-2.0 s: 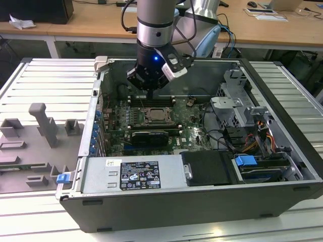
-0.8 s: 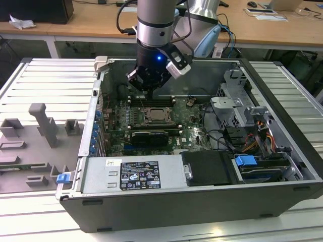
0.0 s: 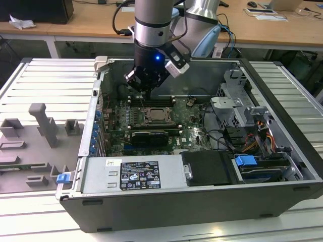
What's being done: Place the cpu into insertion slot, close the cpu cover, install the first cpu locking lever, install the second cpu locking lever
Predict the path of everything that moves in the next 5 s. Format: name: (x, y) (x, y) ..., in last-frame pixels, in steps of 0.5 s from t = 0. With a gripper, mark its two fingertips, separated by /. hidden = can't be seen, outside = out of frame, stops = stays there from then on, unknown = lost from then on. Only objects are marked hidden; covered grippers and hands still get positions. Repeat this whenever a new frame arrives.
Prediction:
gripper: (147, 107)/(147, 107) (146, 107)/(146, 107) (147, 107)/(146, 107) (147, 107)/(147, 107) (147, 107)/(147, 107) (142, 107)/(141, 107) (136, 108)/(136, 108) (134, 107)/(133, 107) (133, 105)/(133, 105) stops

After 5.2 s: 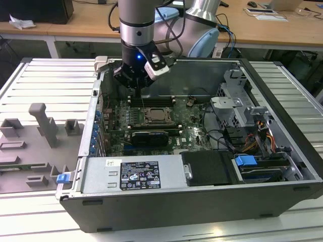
metal CPU locking lever: (143, 102) (146, 103) (149, 103) (153, 104) stops
gripper: (138, 104)/(138, 104) (141, 104)/(141, 104) (144, 104)/(143, 104) (146, 104)/(146, 104) (147, 104)/(147, 104) stops

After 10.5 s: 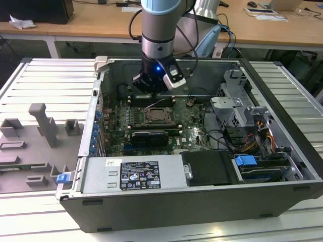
gripper: (154, 107)/(153, 107) (155, 107)/(155, 107) (157, 107)/(156, 107) (158, 107)/(158, 107) (159, 108)/(158, 108) (159, 109)/(159, 109) (160, 109)/(160, 109) (161, 109)/(161, 109) stops

